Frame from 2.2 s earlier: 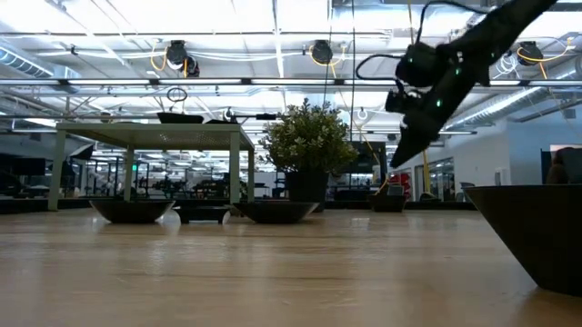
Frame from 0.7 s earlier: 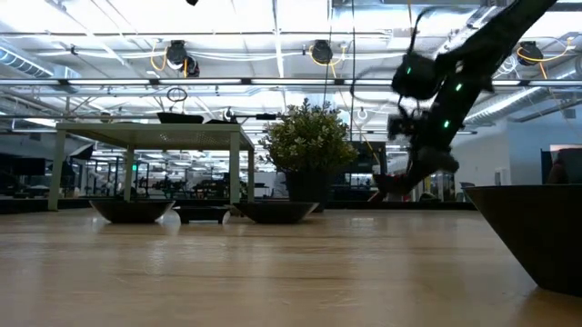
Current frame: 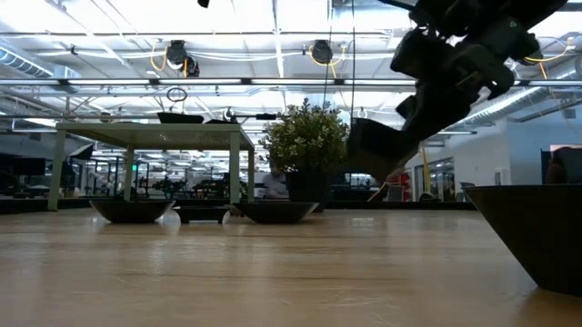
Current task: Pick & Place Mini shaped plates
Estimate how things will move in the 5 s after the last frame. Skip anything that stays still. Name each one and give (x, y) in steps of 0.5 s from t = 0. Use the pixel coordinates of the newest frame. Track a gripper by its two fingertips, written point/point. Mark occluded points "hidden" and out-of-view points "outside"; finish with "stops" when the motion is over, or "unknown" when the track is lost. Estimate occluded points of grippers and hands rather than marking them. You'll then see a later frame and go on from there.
black square bowl: (379, 150) (303, 144) (286, 167) (270, 190) (254, 213) (254, 213) (254, 213) (254, 213) (243, 213) (217, 213) (191, 213)
robot's right gripper: (393, 137)/(393, 137) (328, 139)/(328, 139) (281, 130)/(280, 130) (279, 151)/(274, 155) (321, 88)/(314, 105) outside outside outside outside (421, 166)/(421, 166) (335, 181)/(335, 181)

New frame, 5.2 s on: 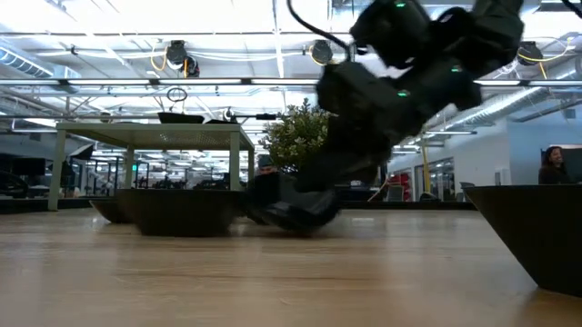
black square bowl: (180, 213) (161, 212) (143, 211) (135, 211) (135, 211) (135, 211) (135, 211) (133, 211) (123, 211) (112, 211) (101, 211)
black round bowl: (292, 208) (279, 214) (266, 220) (261, 223) (261, 223) (261, 223) (261, 223) (257, 222) (235, 222) (213, 221) (192, 221)
black square bowl: (562, 237) (562, 237) (562, 237) (562, 237) (562, 237) (562, 237) (571, 247) (553, 244) (462, 230) (371, 216) (299, 207)
robot's right gripper: (302, 180)/(302, 180) (278, 189)/(278, 189) (276, 160)/(279, 170) (420, 100)/(411, 116) outside/(579, 63) outside outside outside (537, 195)/(537, 195) (354, 197)/(354, 197) (257, 185)/(257, 185)

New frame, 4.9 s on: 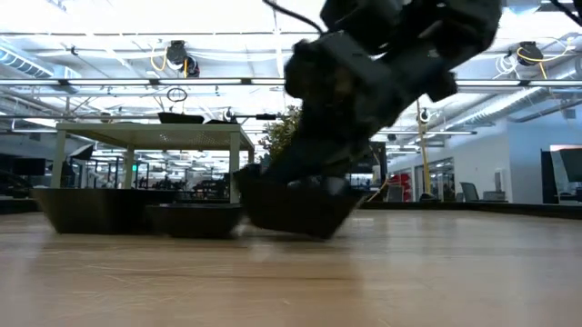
black square bowl: (104, 211) (88, 210) (73, 210) stops
black round bowl: (195, 221) (177, 220) (158, 220) stops
black square bowl: (298, 205) (303, 213) (308, 220) stops
robot's left gripper: outside outside outside outside outside outside (189, 81)/(198, 73) (145, 102)/(155, 100) (167, 122)/(176, 121) (163, 149)/(172, 144) (108, 160)/(119, 154)
robot's right gripper: (273, 177)/(273, 177) (264, 179)/(264, 180) (320, 123)/(315, 147) (414, 43)/(404, 58) (445, 70)/(440, 81) (445, 60)/(439, 70) (446, 72)/(440, 81) (454, 120)/(448, 126) (435, 79)/(434, 86) stops

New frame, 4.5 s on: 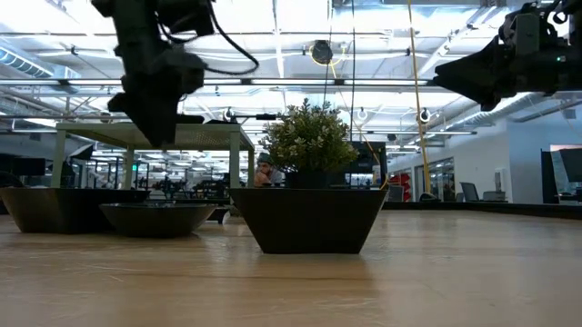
black square bowl: (73, 210) (73, 210) (73, 210) (71, 210) (65, 210) (60, 211) stops
black round bowl: (158, 220) (158, 220) (158, 220) (160, 220) (166, 220) (175, 221) stops
shallow black round dish: (132, 211) (132, 211) (132, 211) (137, 209) (151, 203) (176, 191) (243, 110) (206, 88) (166, 90) (141, 102) (137, 115)
small black rectangular dish: (202, 214) (202, 214) (202, 214) (205, 214) (214, 214) (226, 214) stops
robot's left gripper: (163, 149)/(172, 144) (108, 160)/(119, 154) (99, 197)/(113, 189) (109, 209)/(126, 200) (119, 217)/(129, 212) (164, 188)/(164, 187) (229, 110)/(229, 110) (197, 85)/(198, 84) (133, 85)/(134, 84) (125, 101)/(126, 101) (128, 112)/(130, 111)

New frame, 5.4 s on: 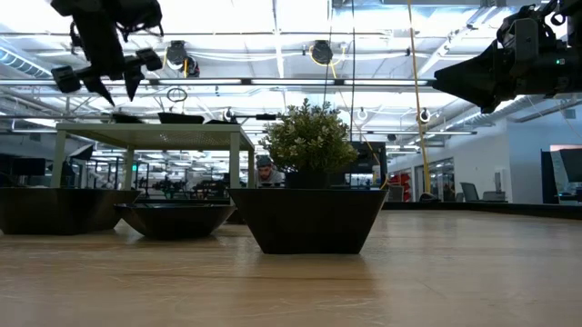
black square bowl: (60, 211) (60, 211) (60, 211) (60, 211) (60, 211) (60, 211) (70, 210) (106, 173) (155, 112) (193, 69) (187, 93)
robot's left gripper: (118, 105)/(134, 100) (174, 81)/(187, 72) (203, 100)/(212, 86) (203, 76)/(204, 51) (145, 119)/(122, 107) (114, 185)/(86, 185) (110, 210)/(91, 213) (106, 189)/(106, 189) (183, 103)/(184, 102) (179, 75)/(180, 75) (173, 98)/(174, 98)

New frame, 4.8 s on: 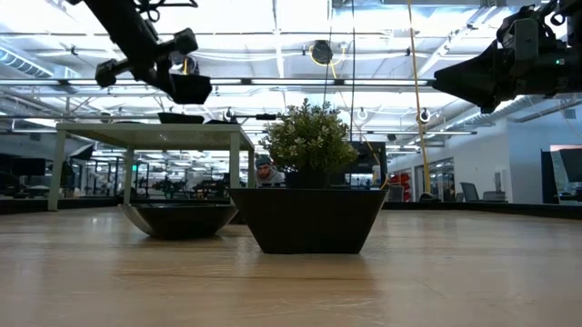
black square bowl: (189, 89) (184, 100) (181, 114) (181, 116) (181, 118) hidden hidden hidden (181, 118) stops
small black rectangular dish: (226, 214) (226, 214) (226, 214) (226, 214) (226, 214) (226, 214) (226, 214) (223, 212) (236, 160) (242, 122) (237, 112)
robot's left gripper: (176, 94)/(176, 93) (172, 103)/(172, 103) (167, 104)/(172, 102) (200, 72)/(214, 63) (233, 109)/(239, 97) (236, 151)/(224, 147) (223, 201)/(207, 209) (218, 219)/(212, 223) (225, 176)/(225, 176) (246, 57)/(246, 56) (228, 85)/(229, 85)

